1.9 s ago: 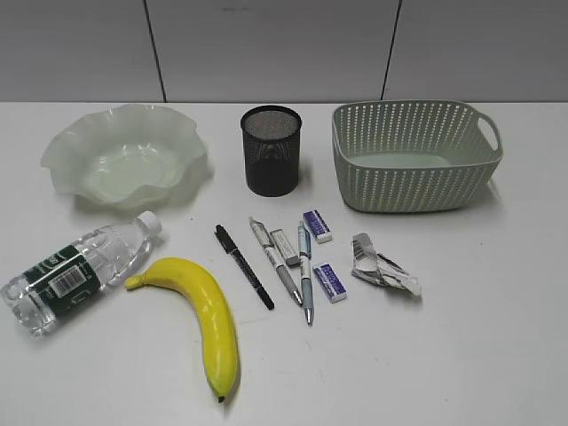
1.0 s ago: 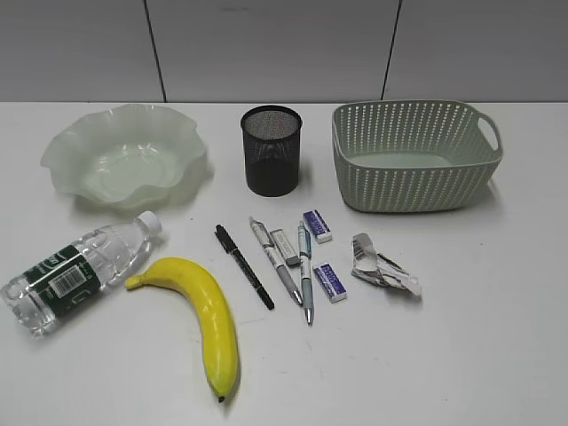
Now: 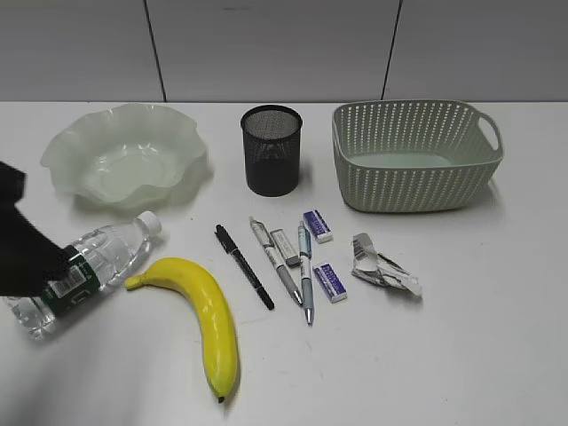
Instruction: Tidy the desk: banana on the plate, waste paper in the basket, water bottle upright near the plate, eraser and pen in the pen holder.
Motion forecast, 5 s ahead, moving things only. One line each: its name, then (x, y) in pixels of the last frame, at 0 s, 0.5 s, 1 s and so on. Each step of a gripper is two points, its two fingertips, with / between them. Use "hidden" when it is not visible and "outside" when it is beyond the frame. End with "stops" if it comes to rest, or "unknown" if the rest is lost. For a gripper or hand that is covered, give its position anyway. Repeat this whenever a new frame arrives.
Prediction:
yellow banana: (204, 311) (204, 311) (206, 311) (214, 311) (200, 239) (138, 136) (127, 114) (156, 133) (151, 140) (146, 147) (145, 149)
robot's left gripper: (41, 288)/(63, 274) (167, 291)/(208, 278) (175, 298)/(224, 287) (215, 296)/(243, 284) (211, 245)/(240, 233) (125, 92)/(153, 86) (90, 86)/(116, 78) (84, 71)/(119, 60) outside outside outside

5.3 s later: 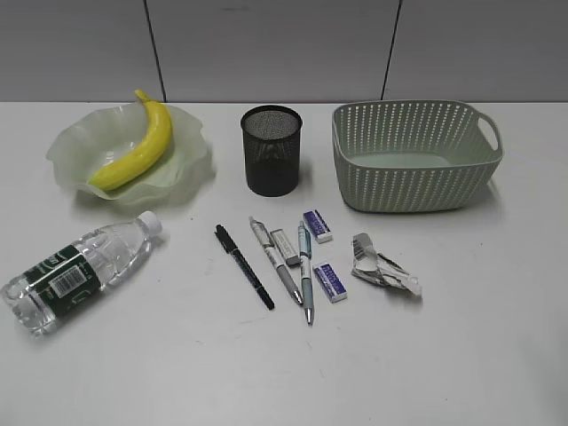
crumpled waste paper: (383, 267) (383, 267) (383, 267) (396, 133) (404, 92) (397, 162) (391, 167) stops
robot's left gripper: outside outside outside outside outside outside outside outside outside (74, 225)/(116, 247) (98, 242)/(134, 265)
robot's right gripper: outside (406, 254)/(439, 224) (380, 292)/(404, 271) (399, 212)/(401, 210) (425, 94)/(433, 91) (417, 131)/(461, 114) (566, 187)/outside outside stops

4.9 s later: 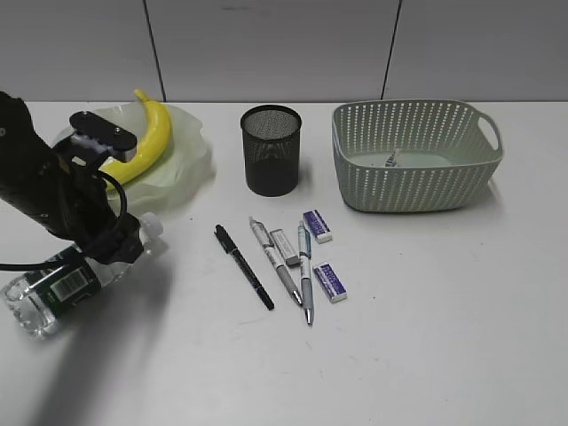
water bottle with green label: (82, 276) (85, 275) (74, 252) (47, 189) (47, 126) (87, 159) (111, 206) (119, 201) (117, 204) (106, 212) (96, 222)
robot's left gripper: (96, 233)/(133, 256) (107, 254)/(137, 274) (96, 215)/(132, 233) (12, 166)/(60, 167) (25, 83)/(72, 82) (69, 132)/(111, 132) (107, 177)/(145, 182) (113, 173)/(151, 178) (111, 176)/(149, 181) (96, 182)/(137, 187) (87, 177)/(137, 181)

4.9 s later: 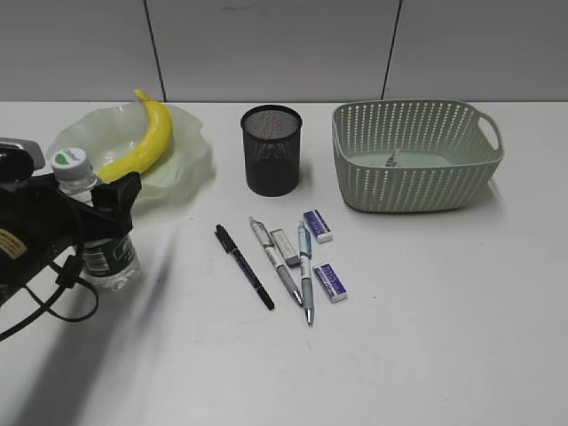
black marker pen: (244, 266) (244, 266) (244, 266) (244, 266) (244, 266) (244, 266) (244, 266) (244, 266) (244, 263) (239, 223) (247, 168)
robot's left gripper: (88, 179)/(137, 184) (55, 124)/(109, 124) outside/(27, 47) outside outside stops
robot's right gripper: outside outside outside outside outside (365, 206)/(389, 188) (234, 233)/(255, 220) (229, 255)/(249, 243) (234, 269)/(249, 259) (235, 218)/(241, 215) (227, 18)/(235, 15)

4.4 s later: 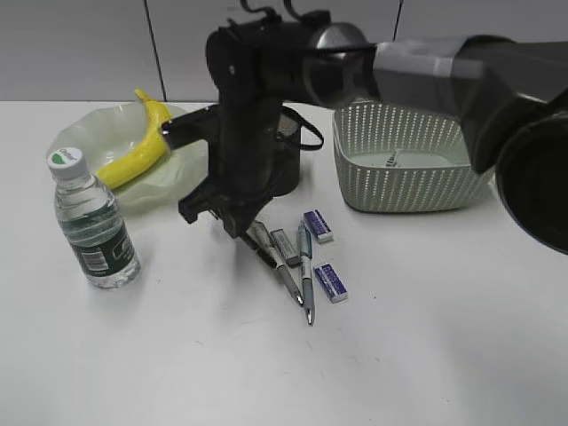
black marker pen: (238, 230) (246, 175) (255, 120) (263, 65) (266, 115) (267, 132) stops
robot's left gripper: outside outside outside outside outside outside outside outside outside (60, 209)/(98, 199) (260, 216)/(299, 208)
robot's right gripper: (233, 228)/(239, 225) (229, 45)/(237, 42) (259, 22)/(266, 21) (264, 66)/(270, 65) (262, 101)/(280, 97) (267, 67)/(296, 59) (423, 107)/(461, 91) outside stops

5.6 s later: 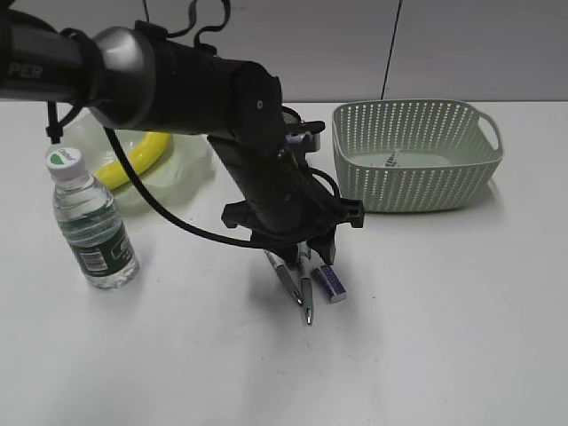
light blue ballpoint pen: (305, 272) (305, 272) (305, 272) (305, 272) (305, 272) (305, 272) (305, 271) (308, 263) (320, 199) (314, 78) (294, 54)
white and grey ballpoint pen: (276, 261) (276, 261) (274, 262) (268, 263) (262, 264) stops
robot's left gripper: (297, 256)/(329, 257) (296, 271)/(325, 270) (298, 271)/(327, 270) (276, 274)/(305, 275) (289, 273)/(316, 273) (289, 286)/(313, 288) (292, 285)/(316, 288) (297, 268)/(307, 270) (311, 225)/(318, 226) (314, 70)/(322, 69) (293, 70)/(299, 70)

